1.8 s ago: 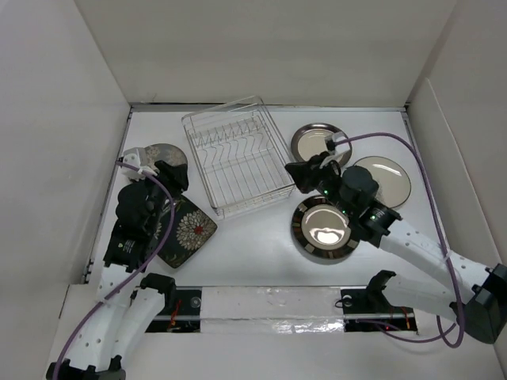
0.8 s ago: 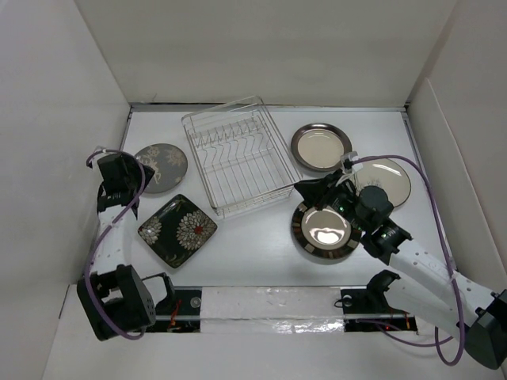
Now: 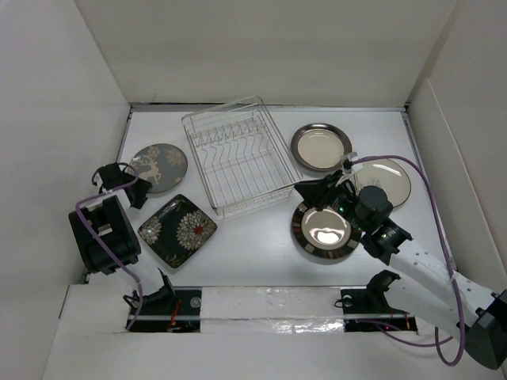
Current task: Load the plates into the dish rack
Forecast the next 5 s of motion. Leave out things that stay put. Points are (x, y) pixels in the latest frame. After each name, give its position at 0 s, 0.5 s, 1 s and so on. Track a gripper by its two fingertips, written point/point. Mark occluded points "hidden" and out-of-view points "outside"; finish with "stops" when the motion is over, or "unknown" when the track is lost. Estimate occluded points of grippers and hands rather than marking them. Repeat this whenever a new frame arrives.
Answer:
grey reindeer plate: (158, 168) (156, 164) (148, 154) (152, 122) (190, 125) (217, 143) (222, 148) (258, 120) (266, 114) (272, 112) (268, 116)
robot's left gripper: (145, 196)/(150, 186) (145, 184)/(146, 181) (129, 165)/(130, 163) (127, 143)/(128, 141) (161, 133)/(162, 131) (184, 150)/(185, 149) (190, 160)/(194, 157) (196, 160)/(207, 157) (201, 163)/(211, 160) (203, 162)/(211, 159) (205, 162)/(212, 159)
robot's right gripper: (295, 184)/(299, 182) (295, 184)/(299, 182) (293, 185)/(297, 183) (278, 185)/(289, 178) (250, 149)/(264, 140) (237, 147)/(250, 141) (239, 142)/(239, 142) (274, 118)/(275, 118) (302, 101)/(304, 101) (284, 108)/(286, 107) (277, 111)/(279, 110)

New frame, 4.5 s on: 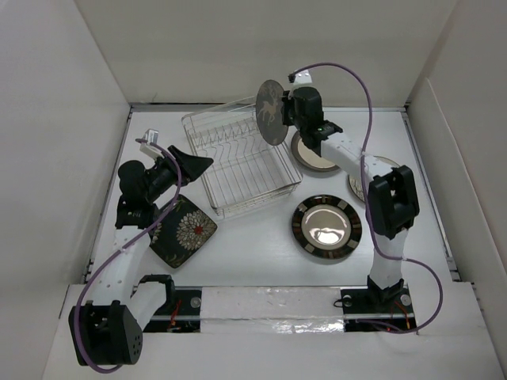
grey reindeer plate: (272, 112) (268, 116) (264, 119) stops
cream plate with metallic rim: (321, 147) (321, 147) (321, 147) (321, 147) (321, 147) (321, 147) (321, 147) (321, 146) (338, 123) (304, 78) (256, 90)
robot's left gripper: (203, 162)/(211, 159) (205, 162)/(212, 159) (203, 161)/(209, 158) (196, 161)/(203, 157) (193, 157)/(195, 157) (210, 172)/(216, 172) (218, 178)/(226, 179) (217, 178)/(226, 180) (216, 178)/(226, 179) (209, 176)/(223, 177) (207, 175)/(221, 176)
robot's right gripper: (284, 108)/(286, 107) (277, 111)/(279, 110) (262, 117)/(272, 114) (266, 113)/(270, 112) (306, 159)/(309, 159) (324, 166)/(332, 175) (329, 166)/(332, 176) (329, 164)/(329, 164) (346, 148)/(346, 149) (331, 93)/(332, 93) (272, 92)/(273, 92)

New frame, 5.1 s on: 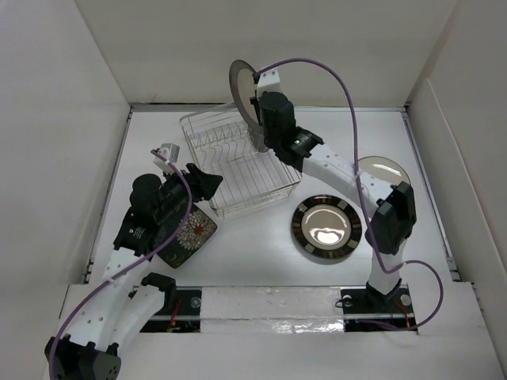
cream plate with metallic rim: (246, 96) (247, 104) (249, 111) (250, 119) stops
cream plate with tree pattern: (379, 182) (379, 182) (379, 182) (379, 182) (379, 182) (379, 182) (379, 182) (378, 180) (366, 157) (328, 79) (253, 69)
robot's right gripper: (270, 99)/(270, 99) (266, 107)/(267, 106) (267, 112)/(268, 112) (267, 120)/(267, 120) (259, 120)/(264, 120) (261, 118)/(280, 118) (402, 180)/(407, 188) (385, 190)/(388, 204) (383, 192)/(383, 192) (361, 106)/(361, 106) (267, 78)/(267, 78)

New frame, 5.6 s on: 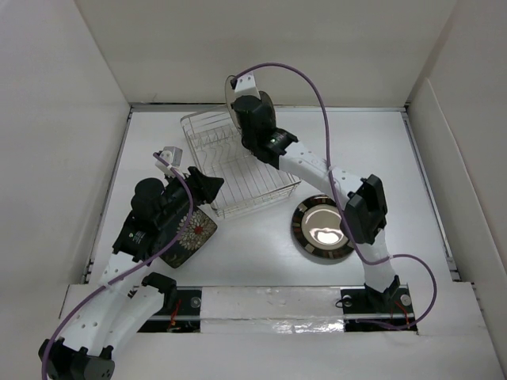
cream plate with tree pattern: (238, 108) (237, 121) (238, 128) stops
plate with dark striped rim: (326, 226) (326, 226) (326, 226) (326, 226) (326, 226) (325, 226) (324, 220) (334, 206) (351, 191) (333, 134) (246, 78)
robot's right gripper: (255, 105)/(255, 105) (252, 117)/(252, 117) (249, 127)/(251, 126) (251, 130)/(273, 129) (359, 200)/(362, 202) (356, 215)/(367, 229) (347, 221)/(351, 226) (370, 208)/(370, 208) (382, 195)/(382, 195) (373, 125)/(373, 125) (281, 60)/(281, 60)

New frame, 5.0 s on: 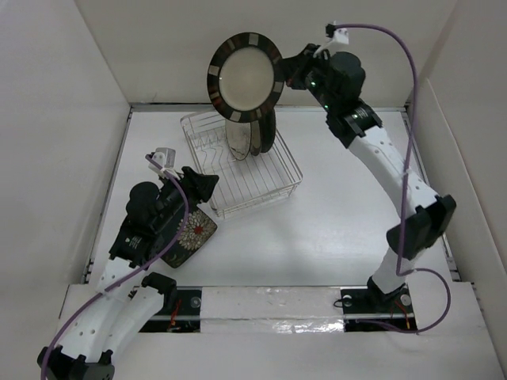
plate with dark striped rim: (246, 78) (234, 101) (227, 111) (225, 123) (223, 130) stops
black square floral plate: (177, 230) (177, 230) (177, 230) (177, 230) (177, 230) (177, 230) (177, 230) (177, 230) (178, 223) (180, 215) (187, 176)
robot's left gripper: (204, 174)/(217, 175) (202, 174)/(214, 175) (202, 174)/(214, 175) (200, 174)/(213, 174) (190, 171)/(203, 171) (188, 170)/(201, 169) (187, 170)/(200, 170) (194, 175)/(207, 177) (192, 175)/(205, 178) (183, 169)/(196, 171) (132, 163)/(145, 165)
robot's right gripper: (281, 60)/(281, 60) (250, 82)/(250, 82) (242, 91)/(242, 91) (235, 108)/(235, 108) (218, 124)/(233, 120) (235, 160)/(235, 160) (202, 250)/(216, 252) (196, 234)/(204, 242) (201, 240)/(201, 240) (212, 237)/(212, 237) (212, 166)/(212, 166)

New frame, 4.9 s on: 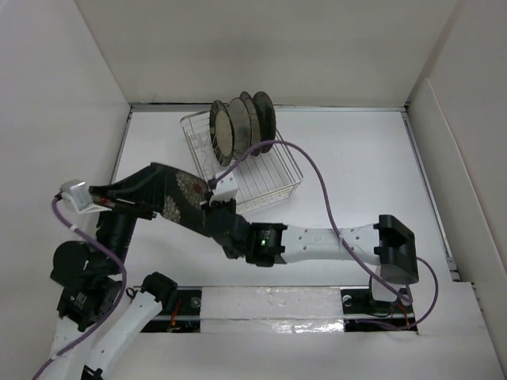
black square floral plate: (179, 198) (210, 116) (208, 113) (210, 118) (204, 132) (203, 140) (206, 144) stops
robot's left gripper: (152, 165)/(166, 166) (140, 164)/(152, 166) (154, 175)/(166, 176) (150, 176)/(163, 177) (150, 176)/(162, 176) (149, 176)/(161, 177) (152, 175)/(165, 176) (166, 170)/(179, 169) stops
robot's right gripper: (208, 193)/(208, 193) (230, 121)/(231, 121) (225, 116)/(225, 116) (224, 120)/(225, 120) (219, 134)/(219, 134) (213, 149)/(217, 150) (202, 153)/(221, 153) (212, 123)/(217, 122) (206, 147)/(219, 141) (214, 140)/(223, 137) (219, 137)/(222, 137)

